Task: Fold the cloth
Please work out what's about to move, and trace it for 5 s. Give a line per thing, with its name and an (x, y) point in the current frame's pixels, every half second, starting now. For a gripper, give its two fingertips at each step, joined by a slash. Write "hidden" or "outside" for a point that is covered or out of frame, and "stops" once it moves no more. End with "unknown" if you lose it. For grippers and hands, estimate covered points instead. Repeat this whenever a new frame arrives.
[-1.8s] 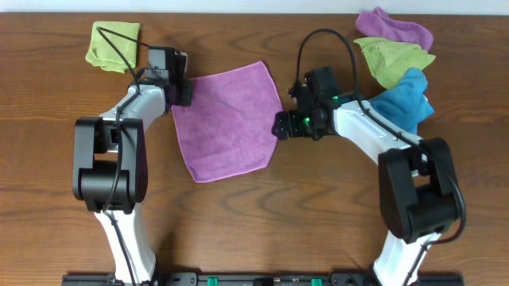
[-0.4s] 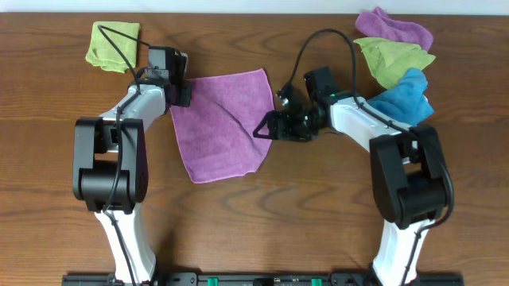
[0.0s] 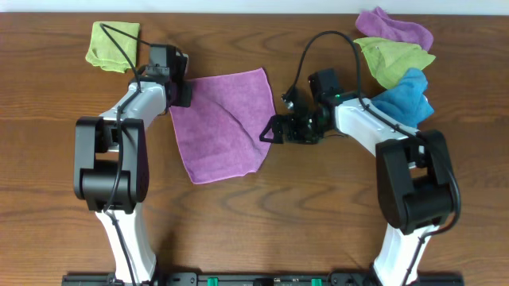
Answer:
purple square cloth: (223, 125) (223, 125) (223, 125) (223, 125) (223, 125) (220, 124) (215, 123) (209, 119) stops
robot's left gripper: (179, 92)/(179, 92) (226, 68)/(227, 68) (234, 81)/(234, 81) (234, 85)/(234, 86) (234, 90)/(234, 90) (234, 89)/(234, 89) (223, 86)/(224, 86) (211, 83)/(211, 83) (203, 82)/(204, 82) stops
robot's right gripper: (262, 138)/(286, 140) (289, 132)/(321, 129) (297, 128)/(326, 125) (285, 105)/(311, 104) (253, 122)/(276, 120) (246, 129)/(265, 129) (241, 130)/(252, 132) (239, 120)/(248, 122) (249, 123)/(262, 131) (243, 123)/(262, 130) (226, 118)/(243, 124)

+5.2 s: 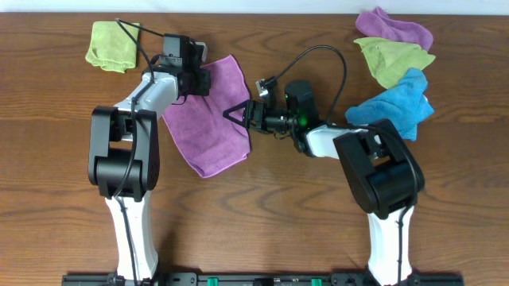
robot's left gripper: (203, 82)/(204, 83) (199, 82)/(200, 82) (192, 85)/(192, 85) (190, 71)/(190, 71) (189, 65)/(190, 65) (196, 54)/(196, 54) (209, 67)/(209, 67) (212, 68)/(213, 68) stops
robot's right gripper: (223, 113)/(236, 119) (214, 90)/(212, 88) (228, 101)/(237, 113) (239, 62)/(257, 70) (250, 87)/(250, 87) (248, 105)/(248, 105) (241, 120)/(241, 120) (234, 121)/(234, 121) (242, 137)/(242, 137) (255, 150)/(255, 150) (259, 154)/(259, 154)

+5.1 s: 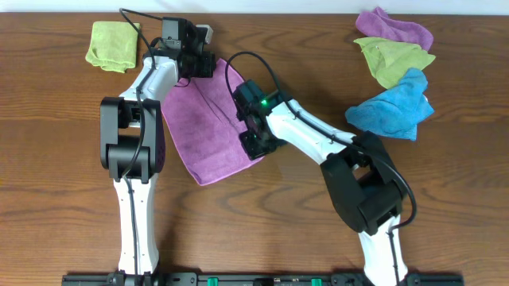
robot's left gripper: (215, 64)/(215, 64) (198, 26)/(199, 26) (184, 86)/(185, 86) (197, 139)/(197, 139) (197, 156)/(198, 156) (196, 168)/(197, 168) (200, 165)/(200, 165) (208, 172)/(208, 172) (198, 177)/(199, 177) (184, 167)/(185, 167) (181, 155)/(182, 155)
robot's right gripper: (258, 152)/(258, 152) (255, 93)/(255, 93) (253, 62)/(253, 62) (224, 55)/(224, 55) (214, 57)/(214, 57) (219, 70)/(219, 70) (223, 67)/(223, 67) (227, 69)/(227, 69) (245, 68)/(245, 68) (261, 70)/(261, 70) (266, 55)/(274, 54)

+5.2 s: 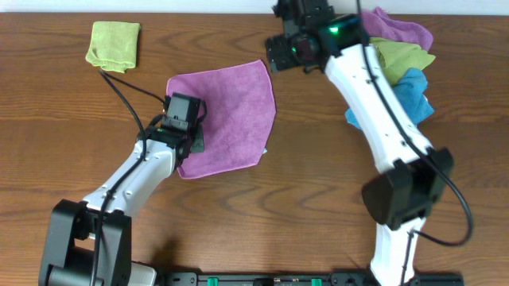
purple square cloth: (221, 119) (221, 119) (221, 119) (221, 119) (220, 119) (217, 123) (212, 127) (210, 127) (216, 129) stops
robot's left gripper: (184, 137)/(185, 137) (190, 126)/(210, 127) (177, 129)/(194, 126) (167, 128)/(184, 122) (167, 130)/(184, 124) (171, 128)/(187, 122) (172, 125)/(188, 120) (182, 122)/(199, 119) stops
robot's right gripper: (268, 59)/(299, 52) (307, 96)/(341, 91) (273, 118)/(297, 108) (259, 113)/(280, 108) (253, 111)/(272, 111) (239, 133)/(254, 137) (242, 135)/(252, 139) (232, 130)/(242, 131) (261, 134)/(289, 135) (264, 152)/(295, 148) (266, 173)/(296, 163)

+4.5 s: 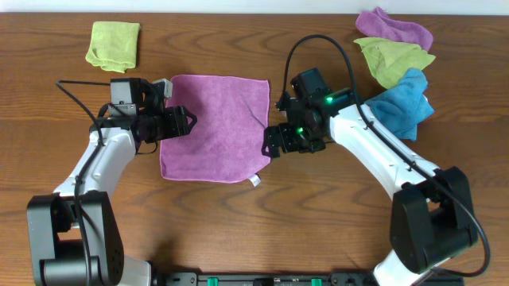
robot's left gripper: (179, 122)/(196, 119) (179, 125)/(196, 122) (179, 125)/(196, 122) (179, 125)/(196, 122) (179, 125)/(196, 123) (179, 128)/(196, 125) (178, 128)/(195, 125) (170, 127)/(187, 125) (144, 97)/(158, 97) (126, 119)/(140, 119) (145, 167)/(167, 163)
robot's right gripper: (263, 153)/(295, 149) (269, 173)/(299, 162) (262, 173)/(281, 170) (254, 159)/(270, 162) (239, 159)/(255, 160) (238, 167)/(250, 170) (249, 165)/(262, 173) (263, 148)/(276, 155) (289, 74)/(320, 78) (294, 123)/(336, 109) (273, 184)/(306, 173)

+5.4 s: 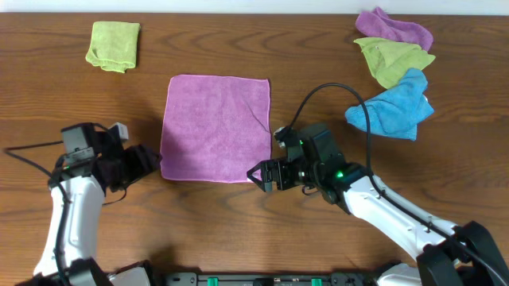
purple square cloth: (216, 129) (216, 129) (216, 129) (216, 129) (216, 129) (216, 129) (216, 129) (217, 128) (217, 128) (217, 123) (218, 108)
robot's left gripper: (141, 168)/(160, 156) (146, 168)/(170, 152) (148, 172)/(171, 154) (153, 169)/(173, 150) (165, 167)/(177, 152) (164, 165)/(176, 149) (165, 163)/(172, 154) (165, 163)/(172, 155) (167, 157)/(167, 156) (171, 147)/(171, 147) (172, 110)/(173, 110)
robot's right gripper: (248, 175)/(274, 169) (250, 174)/(275, 173) (260, 183)/(286, 185) (258, 183)/(280, 184) (254, 179)/(273, 180) (250, 178)/(269, 179) (245, 178)/(258, 181) (257, 175)/(269, 180) (259, 183)/(259, 183) (254, 160)/(254, 160) (255, 132)/(255, 132)

